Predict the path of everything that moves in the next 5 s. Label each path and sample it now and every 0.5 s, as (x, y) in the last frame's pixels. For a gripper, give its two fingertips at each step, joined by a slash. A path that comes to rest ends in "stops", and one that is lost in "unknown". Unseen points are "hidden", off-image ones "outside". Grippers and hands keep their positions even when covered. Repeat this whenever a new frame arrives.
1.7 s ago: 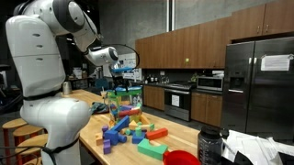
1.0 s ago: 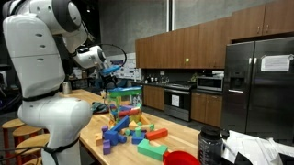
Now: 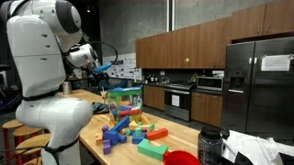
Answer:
gripper: (108, 86)/(100, 91) (114, 82)/(107, 87) (116, 86)/(110, 91) (117, 89)/(112, 93) (112, 92)/(106, 95) (118, 93)/(112, 96) (119, 97)/(114, 100) (118, 100)/(113, 103) (118, 101)/(113, 105) (119, 102)/(115, 105) (123, 101)/(120, 104)

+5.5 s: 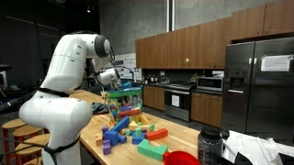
gripper: (127, 102)/(123, 106) (128, 104)/(124, 107) (125, 107)/(120, 109) (118, 110)/(113, 113) (122, 108)/(117, 111) (125, 104)/(122, 107) (124, 105)/(120, 109) (123, 106)/(119, 110) stops

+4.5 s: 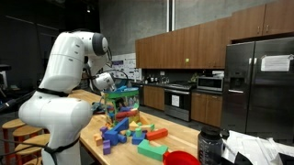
green arch block: hidden hidden hidden hidden hidden (128, 105) (129, 101) (131, 94) (134, 87) (135, 84) (135, 82)
gripper: (125, 107)/(121, 111) (124, 108)/(120, 112) (123, 109)/(120, 112) (123, 110)/(121, 112) (123, 110)/(121, 111) (124, 104)/(123, 106) (128, 98)/(127, 99) (132, 90)/(131, 92) (135, 83)/(134, 84) (137, 79)/(135, 80) (138, 78)/(135, 79)

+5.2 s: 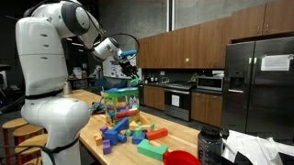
green arch block: (135, 81) (136, 89) (136, 104) (129, 113) (122, 122) (120, 123) (120, 124) (120, 124) (124, 130) (127, 134) (128, 135)
gripper: (138, 78)/(135, 79) (141, 85)/(137, 87) (141, 97)/(137, 101) (135, 111)/(131, 115) (128, 116)/(124, 120) (125, 119)/(121, 122) (125, 119)/(120, 123) (126, 118)/(121, 122) (127, 117)/(121, 123) (128, 113)/(118, 124) (126, 114)/(116, 124)

